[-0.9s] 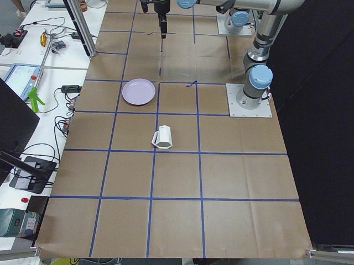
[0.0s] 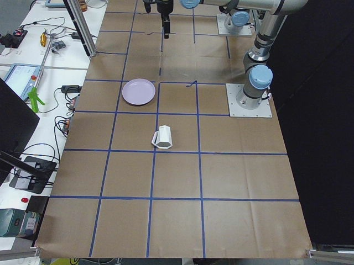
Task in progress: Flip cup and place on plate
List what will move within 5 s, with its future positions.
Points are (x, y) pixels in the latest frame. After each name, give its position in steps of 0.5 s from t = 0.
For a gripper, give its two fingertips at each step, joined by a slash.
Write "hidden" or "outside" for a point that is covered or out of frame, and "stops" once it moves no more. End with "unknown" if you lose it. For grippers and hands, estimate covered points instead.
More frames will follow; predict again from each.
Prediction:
black robot gripper: (166, 38)/(166, 35) (160, 62)/(160, 59) (157, 90)/(157, 87) (161, 128)/(161, 124) (164, 152)/(164, 150) (165, 134)/(165, 139) (163, 132)/(164, 138) (162, 131)/(162, 137) (161, 130)/(161, 136) (159, 131)/(159, 136) (155, 114)/(155, 118)

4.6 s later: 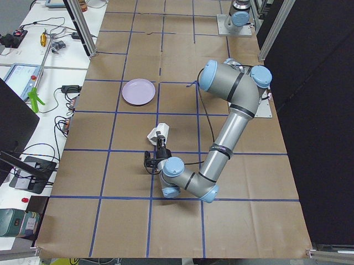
white faceted cup: (159, 134) hidden hidden hidden (141, 51) (139, 59) (136, 74) (134, 87) (137, 87) stops
black robot gripper: (159, 132)/(159, 136) (154, 107)/(154, 111) (149, 83)/(149, 87) (144, 61)/(145, 64) (141, 50)/(141, 49) (137, 53)/(138, 50) (135, 68)/(135, 65) (133, 81)/(134, 79) (136, 83)/(136, 80) (142, 78)/(142, 75) (153, 62)/(153, 59)

